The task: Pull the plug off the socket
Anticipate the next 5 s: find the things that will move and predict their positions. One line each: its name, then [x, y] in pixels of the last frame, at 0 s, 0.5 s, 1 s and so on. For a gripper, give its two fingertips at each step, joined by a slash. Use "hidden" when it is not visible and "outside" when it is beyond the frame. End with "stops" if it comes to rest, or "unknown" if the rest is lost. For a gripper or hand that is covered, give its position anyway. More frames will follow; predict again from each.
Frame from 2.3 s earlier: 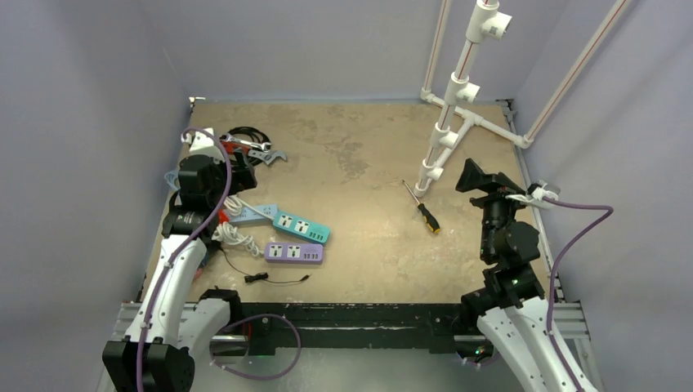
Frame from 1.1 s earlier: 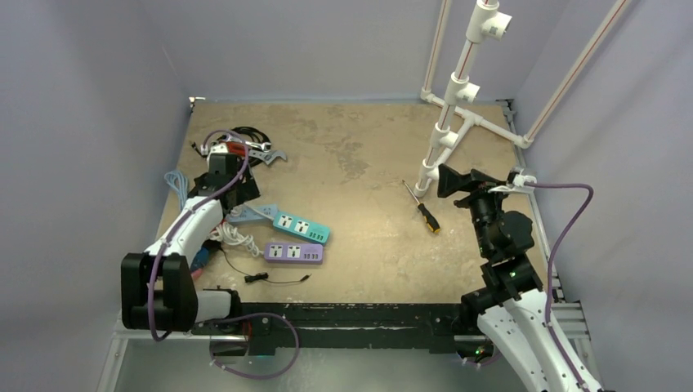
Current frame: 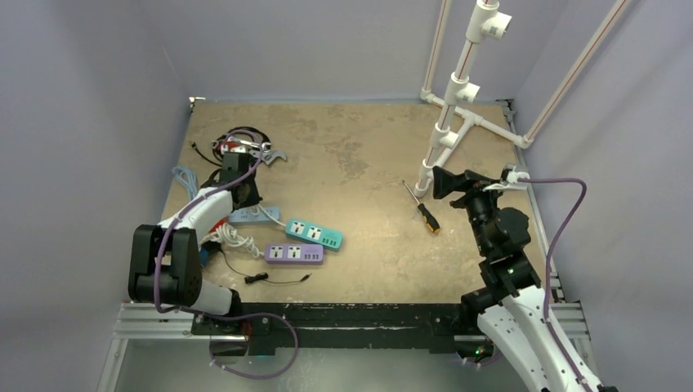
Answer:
red cube socket: [215, 224] [236, 225] [257, 227] [286, 227] [326, 227] stops
teal power strip: [314, 234] [334, 242] [354, 250] [381, 262] [419, 281] [420, 282] stops
light blue power strip: [253, 214] [274, 223] [295, 231] [320, 241] [351, 252] [348, 252] [348, 253] stops
purple power strip: [293, 253] [297, 258] [300, 262] stops
bundled white cord: hidden hidden hidden [322, 197] [370, 207] [362, 220] [361, 224] [361, 226] stops
coiled light blue cord: [185, 180] [206, 178] [227, 176] [268, 173] [337, 168] [341, 171] [343, 172] [345, 173] stops
robot's left gripper: [252, 201]/[255, 200] [269, 197]/[272, 196] [289, 202]/[292, 202] [327, 202]/[330, 203] [369, 221]/[372, 223] [347, 185]/[372, 207] [300, 191]/[329, 209] [308, 204]/[334, 221] [317, 214]/[339, 229] [323, 212]/[337, 222] [323, 216]/[337, 229]
robot's right gripper: [436, 166]/[466, 169] [441, 163]/[471, 168] [443, 163]/[473, 168] [443, 162]/[472, 167] [441, 163]/[470, 168] [438, 165]/[468, 168] [431, 167]/[460, 167] [423, 169]/[452, 168] [420, 169]/[448, 167] [408, 172]/[434, 168] [357, 179]/[381, 172]

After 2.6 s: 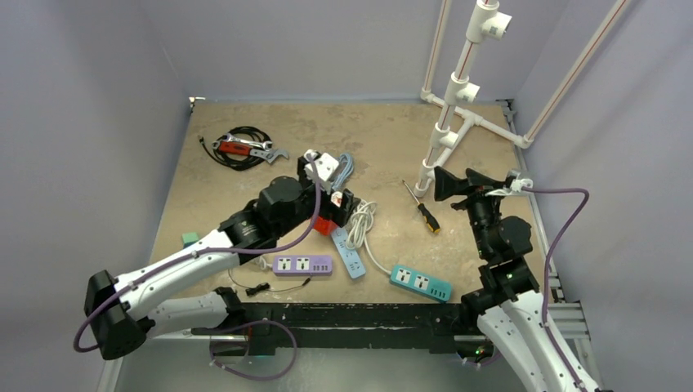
white cube plug: [337, 201] [337, 203] [338, 205] [338, 207] [338, 208] [339, 210] [339, 212] [340, 213] stops
bundled white cord: [361, 223] [361, 225] [361, 227] [361, 228] [361, 230] [361, 232] [361, 234] [361, 236] stops
coiled light blue cord: [342, 171] [344, 172] [345, 173] [346, 174] [348, 175] [349, 175] [350, 176] [352, 177] stops
robot's left gripper: [331, 177]/[359, 199] [301, 197]/[329, 213] [309, 204]/[334, 222] [318, 213]/[340, 228] [322, 212]/[337, 222] [325, 219]/[339, 233] [325, 219]/[338, 233] [324, 218]/[337, 232] [323, 218]/[336, 232] stops
robot's right gripper: [437, 166]/[466, 168] [429, 167]/[458, 167] [422, 169]/[450, 168] [418, 169]/[446, 167] [398, 176]/[423, 171] [348, 186]/[370, 178] [341, 203]/[361, 194] [337, 210]/[353, 201] [331, 213]/[346, 206] stops

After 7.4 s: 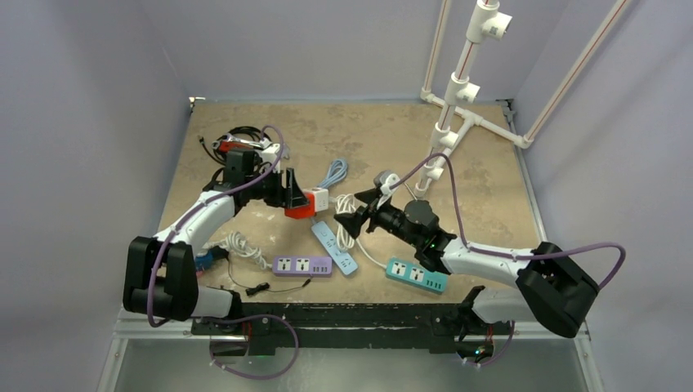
red cube socket: [300, 206] [306, 209] [311, 216] [312, 220] [313, 221] [312, 222] [317, 218] [323, 213] [329, 207] stops
white cube plug: [318, 199] [326, 204] [331, 212] [331, 217] [331, 218] [331, 220] [334, 223] [338, 224] [343, 222] stops
teal power strip: [416, 275] [422, 281] [430, 288] [434, 291] stops
light blue power strip: [335, 248] [340, 257] [346, 268] [349, 273] stops
bundled white cord: [345, 220] [352, 229] [354, 247] [355, 256] [355, 257] [355, 259] [355, 265] [355, 271] stops
coiled light blue cord: [335, 174] [347, 181] [356, 191] [360, 196] [360, 197] [360, 197] [361, 201] [363, 205] stops
robot's left gripper: [297, 199]/[309, 201] [306, 203]/[317, 207] [312, 211]/[323, 218] [310, 211]/[321, 218] [310, 211]/[320, 219] [311, 213]/[321, 221] [313, 211]/[323, 220] [307, 185]/[325, 205] [315, 192]/[333, 212] [318, 197]/[335, 214] [326, 205]/[337, 218]
robot's right gripper: [334, 215]/[353, 195] [335, 229]/[354, 201] [331, 232]/[349, 204] [326, 229]/[339, 202] [329, 233]/[340, 206] [330, 226]/[336, 205] [329, 229]/[336, 211] [332, 228]/[345, 211] stops

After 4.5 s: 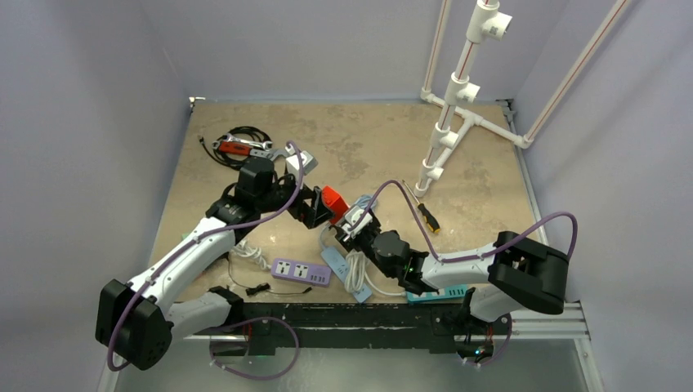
red cube socket: [332, 205] [332, 207] [332, 209] [331, 210] [328, 211] [323, 212] [320, 211] [321, 208] [323, 210] [323, 209] [318, 205]
white cube plug: [346, 221] [346, 222] [346, 223] [345, 224] [342, 225] [337, 225] [334, 224] [335, 221] [337, 223] [336, 223] [331, 218]
robot's left gripper: [317, 195]/[335, 214] [326, 205]/[337, 218] [323, 206]/[336, 218] [318, 211]/[330, 221] [319, 206]/[330, 216] [313, 210]/[326, 220] [311, 212]/[323, 222] [315, 207]/[329, 219] [313, 207]/[327, 216] [315, 209]/[327, 219] [305, 202]/[318, 211]

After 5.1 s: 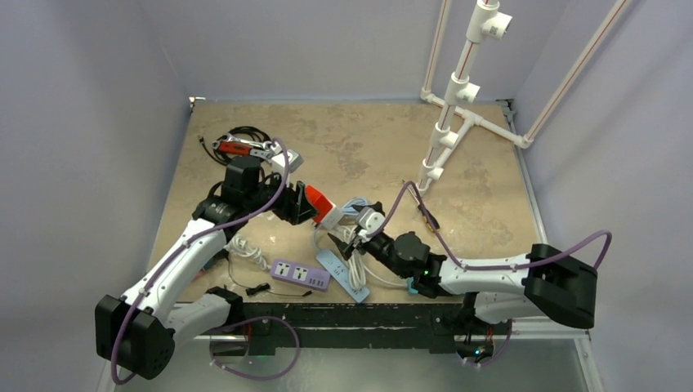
robot's right gripper: [328, 232]/[351, 206] [322, 234]/[344, 208] [322, 229]/[343, 205] [326, 226]/[343, 206] [323, 222]/[337, 205] [327, 222]/[342, 206] stops

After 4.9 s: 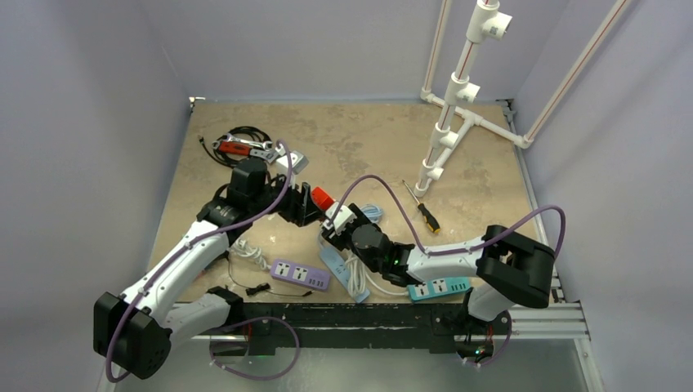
coiled light blue cord: [368, 214] [368, 215] [368, 217] hidden hidden hidden [376, 227] stops
robot's left gripper: [310, 202]/[323, 211] [313, 196]/[327, 207] [304, 199]/[318, 207] [306, 194]/[320, 204] [306, 191]/[320, 201] [295, 194]/[309, 200] [297, 193]/[312, 200] [302, 191]/[320, 201] [319, 200]/[328, 207] [313, 196]/[326, 206] [310, 201]/[323, 209]

